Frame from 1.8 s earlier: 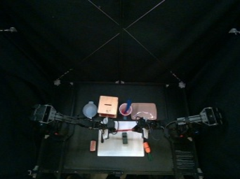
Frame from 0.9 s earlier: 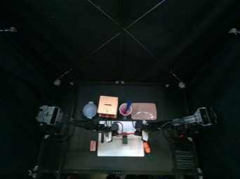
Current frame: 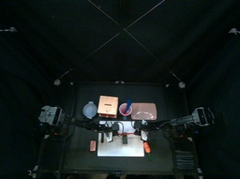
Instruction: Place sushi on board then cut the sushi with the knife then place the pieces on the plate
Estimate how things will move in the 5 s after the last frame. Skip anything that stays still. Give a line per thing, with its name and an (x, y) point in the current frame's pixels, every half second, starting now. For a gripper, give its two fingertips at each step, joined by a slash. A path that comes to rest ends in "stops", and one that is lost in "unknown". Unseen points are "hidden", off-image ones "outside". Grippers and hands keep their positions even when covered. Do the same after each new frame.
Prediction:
dark sushi piece: (125, 134) (125, 134) (125, 134) (125, 134) (125, 133) (125, 130) stops

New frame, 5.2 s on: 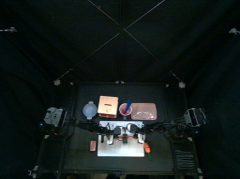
red knife: (127, 137) (127, 136) (127, 136) (129, 137) (129, 139) (129, 139) (129, 140) (128, 140) (129, 141) (130, 141) (131, 141)
robot's right gripper: (134, 137)/(134, 136) (134, 136)/(134, 136) (133, 136)/(133, 136) (133, 136)/(133, 136) (134, 139)/(134, 138) (134, 139)/(134, 138) (134, 139)/(134, 138) (134, 141)/(134, 141) (134, 144)/(134, 143) (134, 144)/(134, 144) (136, 142)/(136, 141)

